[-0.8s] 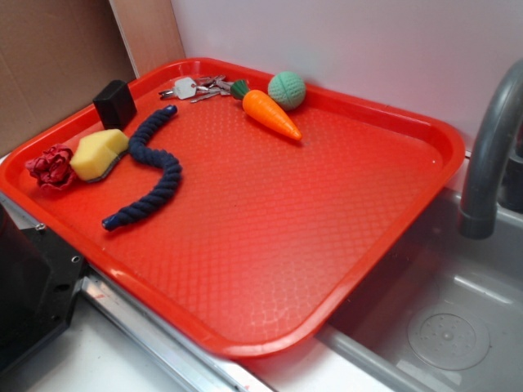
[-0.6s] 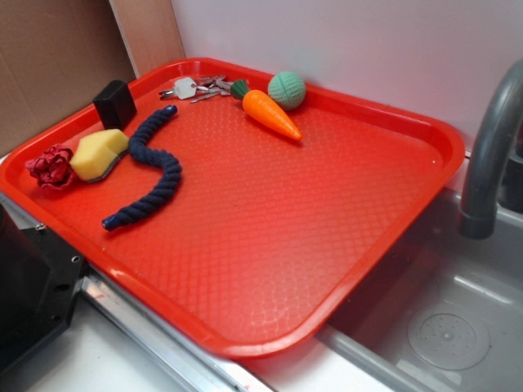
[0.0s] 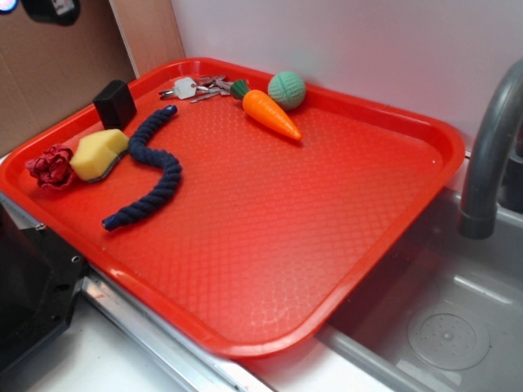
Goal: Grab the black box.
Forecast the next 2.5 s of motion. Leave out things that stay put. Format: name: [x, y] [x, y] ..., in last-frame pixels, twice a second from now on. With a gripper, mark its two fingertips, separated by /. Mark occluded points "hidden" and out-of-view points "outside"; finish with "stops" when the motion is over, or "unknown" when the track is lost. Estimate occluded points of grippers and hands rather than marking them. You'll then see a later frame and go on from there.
robot's right gripper: outside [51, 34]/[107, 38] [72, 71]/[122, 73] [95, 96]/[143, 96] [105, 98]/[137, 97] [110, 92]/[139, 93]

